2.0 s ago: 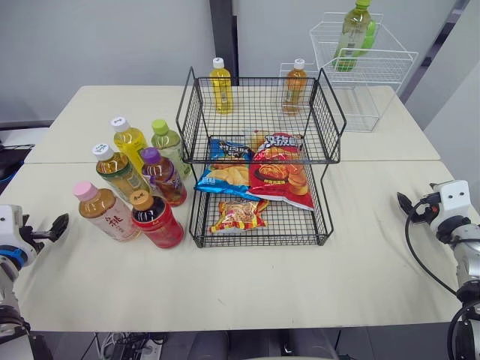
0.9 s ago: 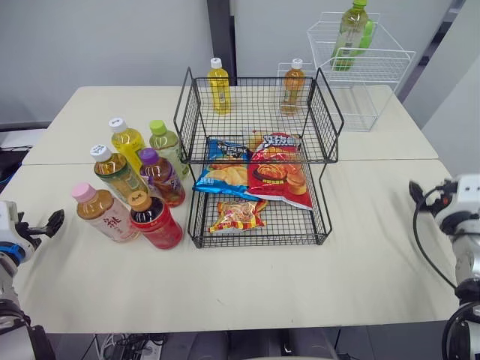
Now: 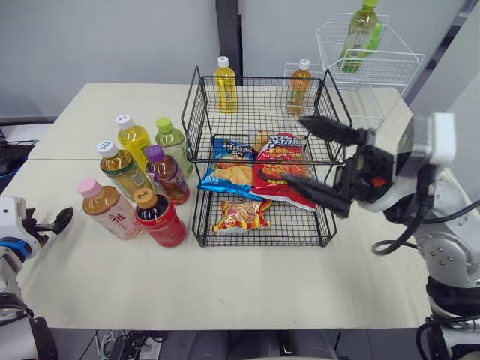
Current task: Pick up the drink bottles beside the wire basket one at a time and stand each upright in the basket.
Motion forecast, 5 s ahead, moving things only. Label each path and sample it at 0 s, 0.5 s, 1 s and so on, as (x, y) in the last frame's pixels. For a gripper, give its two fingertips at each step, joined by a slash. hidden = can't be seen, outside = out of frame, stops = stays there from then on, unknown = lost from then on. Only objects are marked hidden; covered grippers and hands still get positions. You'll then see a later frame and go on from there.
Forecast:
pink-capped peach drink bottle: (109, 213) (109, 213) (109, 213) (109, 213) (99, 204) (89, 195) (51, 135) (162, 24) (283, 60) (288, 66) (293, 71)
left gripper: (34, 209)/(72, 207) (0, 231)/(35, 234) (35, 187)/(83, 194) (80, 175)/(121, 181) (73, 164)/(105, 170) (66, 154)/(90, 160) (17, 70)/(40, 79) (143, 0)/(165, 0) (299, 0)/(307, 4) (294, 0)/(306, 3) (289, 0)/(305, 1)
right gripper: (281, 175)/(298, 120) (267, 190)/(275, 132) (253, 184)/(257, 127) (253, 187)/(259, 128) (255, 189)/(261, 130) (257, 191)/(264, 133) (259, 182)/(270, 129) (271, 146)/(304, 99) (302, 131)/(349, 97) (299, 137)/(344, 102) (296, 142)/(340, 107)

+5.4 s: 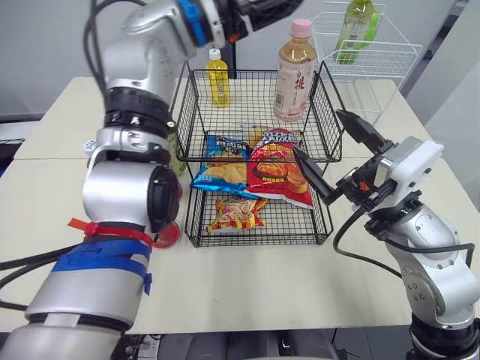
white-capped tea bottle with green label: (123, 174) (123, 174) (123, 174) (123, 174) (123, 174) (123, 174) (124, 172) (104, 141) (158, 58) (227, 51) (255, 71)
left gripper: (285, 0)/(305, 0) (101, 44)/(139, 51) (7, 180)/(49, 186) (14, 193)/(60, 195) (65, 146)/(107, 151) (94, 135)/(132, 142) (108, 136)/(128, 139) (88, 96)/(107, 103) (143, 29)/(164, 31) (228, 10)/(245, 17) (240, 13)/(255, 22)
right gripper: (293, 147)/(336, 110) (263, 165)/(285, 120) (242, 176)/(251, 127) (237, 178)/(245, 128) (244, 177)/(256, 127) (253, 175)/(268, 127) (255, 174)/(271, 126) (255, 167)/(275, 117) (263, 150)/(293, 106) (279, 142)/(316, 103) (281, 141)/(319, 102)

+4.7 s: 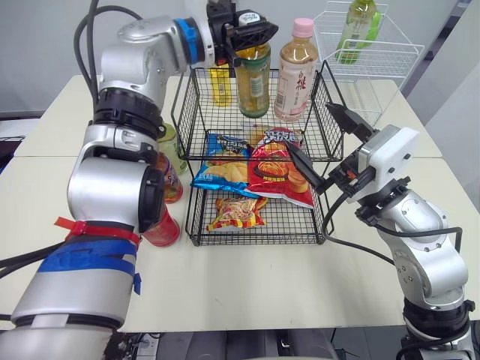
white-capped tea bottle with green label: (253, 70) (256, 72) (259, 74) stops
white-capped yellow drink bottle: hidden hidden hidden (133, 146) (133, 146) (133, 146) (133, 146) (133, 146) (133, 146) (130, 143) (117, 119)
left gripper: (265, 16)/(278, 28) (223, 11)/(239, 18) (180, 5)/(200, 8) (125, 27)/(148, 28) (21, 161)/(48, 167) (3, 210)/(31, 214) (30, 138)/(72, 143) (98, 112)/(133, 116) (109, 110)/(142, 114) (110, 107)/(135, 110) (99, 82)/(116, 83)
right gripper: (286, 142)/(325, 103) (278, 140)/(315, 101) (270, 139)/(305, 98) (259, 146)/(287, 102) (237, 187)/(242, 132) (233, 195)/(230, 139) (232, 176)/(244, 124) (242, 173)/(260, 123) (244, 172)/(264, 123) (244, 170)/(265, 120) (244, 164)/(266, 114)

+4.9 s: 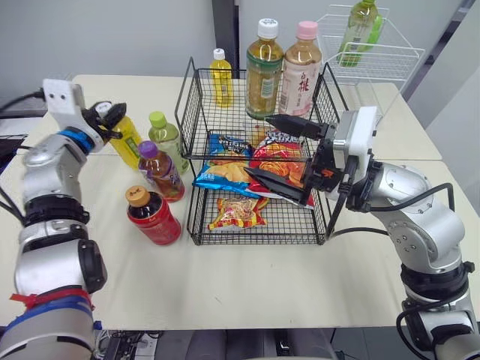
white-capped yellow drink bottle: (125, 139) (86, 39) (170, 27) (205, 48) (223, 70) (227, 72) stops
left gripper: (109, 102)/(125, 104) (56, 0)/(79, 0) (157, 0)/(179, 0) (206, 0)/(222, 2) (229, 16)/(244, 27) (203, 2)/(231, 19) (65, 51)/(101, 67) (13, 227)/(55, 237) (74, 203)/(117, 219) (127, 176)/(164, 192) (139, 181)/(173, 196)
right gripper: (244, 168)/(265, 118) (245, 147)/(272, 100) (252, 133)/(285, 88) (256, 137)/(290, 92) (259, 138)/(293, 94) (258, 140)/(292, 96) (249, 167)/(265, 115) (253, 198)/(244, 146) (243, 187)/(238, 135) (247, 187)/(248, 131) (248, 183)/(251, 130)

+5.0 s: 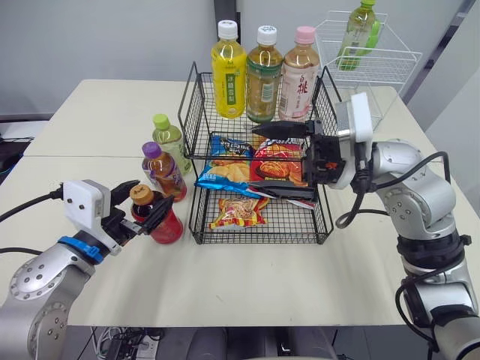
red-labelled dark drink bottle: (157, 218) (157, 217) (125, 170) (129, 104) (226, 85) (287, 91) (303, 98) stops
left gripper: (139, 181)/(173, 196) (148, 179)/(166, 188) (111, 120)/(127, 127) (117, 36)/(134, 45) (239, 15)/(250, 27) (311, 30)/(320, 43) (320, 26)/(335, 45) (286, 1)/(309, 31) (200, 55)/(231, 81) (124, 121)/(163, 139) (78, 168)/(121, 177)
right gripper: (248, 183)/(251, 130) (249, 182)/(254, 129) (248, 172)/(256, 120) (257, 157)/(275, 108) (284, 150)/(316, 109) (300, 150)/(339, 112) (298, 151)/(339, 112) (289, 150)/(328, 109) (269, 155)/(299, 110) (249, 162)/(269, 113) (235, 166)/(248, 115)

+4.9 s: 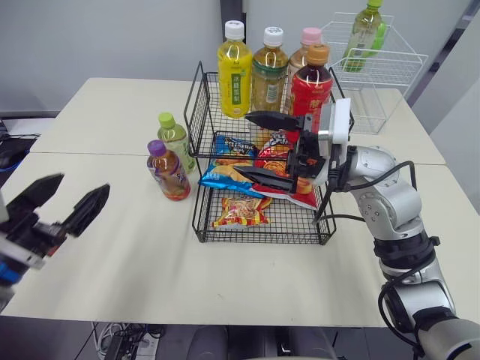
purple-capped tea bottle: (163, 175) (163, 175) (163, 175) (163, 175) (119, 113) (170, 107) (221, 101) (263, 97) stops
left gripper: (64, 175)/(109, 184) (134, 139)/(170, 149) (144, 138)/(177, 147) (154, 139)/(169, 143) (104, 61)/(123, 71) (164, 47)/(183, 63) (223, 32)/(244, 56) (244, 25)/(267, 52) (132, 57)/(166, 74) (109, 124)/(147, 136) (114, 146)/(152, 154)
right gripper: (233, 167)/(245, 115) (245, 163)/(260, 112) (248, 164)/(264, 114) (249, 164)/(266, 113) (251, 156)/(270, 108) (259, 153)/(283, 107) (267, 150)/(296, 106) (268, 152)/(299, 108) (246, 169)/(267, 121) (234, 172)/(251, 123) (234, 168)/(250, 120)

